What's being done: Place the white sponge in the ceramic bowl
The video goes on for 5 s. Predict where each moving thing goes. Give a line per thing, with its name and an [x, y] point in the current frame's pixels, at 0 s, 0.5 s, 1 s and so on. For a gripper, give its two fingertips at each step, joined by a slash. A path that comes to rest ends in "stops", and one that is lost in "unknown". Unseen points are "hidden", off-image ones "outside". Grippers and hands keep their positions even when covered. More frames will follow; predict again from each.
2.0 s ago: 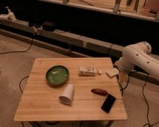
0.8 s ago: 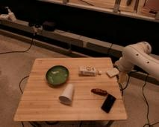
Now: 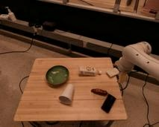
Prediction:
robot's right gripper: [120, 83]/[117, 66] [120, 83]/[117, 66] [120, 83]/[117, 66] [120, 83]/[117, 66] [120, 83]/[117, 66] [120, 83]/[117, 66] [120, 82]/[117, 66] [123, 79]/[122, 64] [122, 78]/[119, 63] [122, 78]/[118, 64] [122, 79]/[117, 65]

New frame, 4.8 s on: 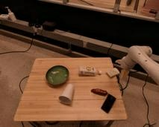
white sponge: [113, 73] [113, 73] [113, 73] [113, 73] [113, 73] [112, 73] [112, 73] [109, 70] [101, 64] [96, 63] [93, 65]
robot's right gripper: [122, 79]/[117, 65] [121, 79]/[117, 65] [119, 78]/[114, 65] [116, 78]/[111, 66] [115, 80]/[110, 67] [113, 79]/[109, 70] [111, 75]/[110, 73] [109, 70]/[109, 69] [103, 63]/[103, 62] [95, 67]/[94, 66] [94, 66]/[93, 66]

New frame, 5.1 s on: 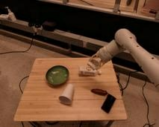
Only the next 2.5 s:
white sponge: [93, 65] [78, 66] [71, 67] [65, 71] [60, 72] [57, 72]
robot's right gripper: [94, 67]/[93, 66] [78, 68]/[77, 67] [72, 69]/[71, 68] [65, 72]/[64, 72] [61, 74]/[58, 72] [63, 76]/[51, 71]

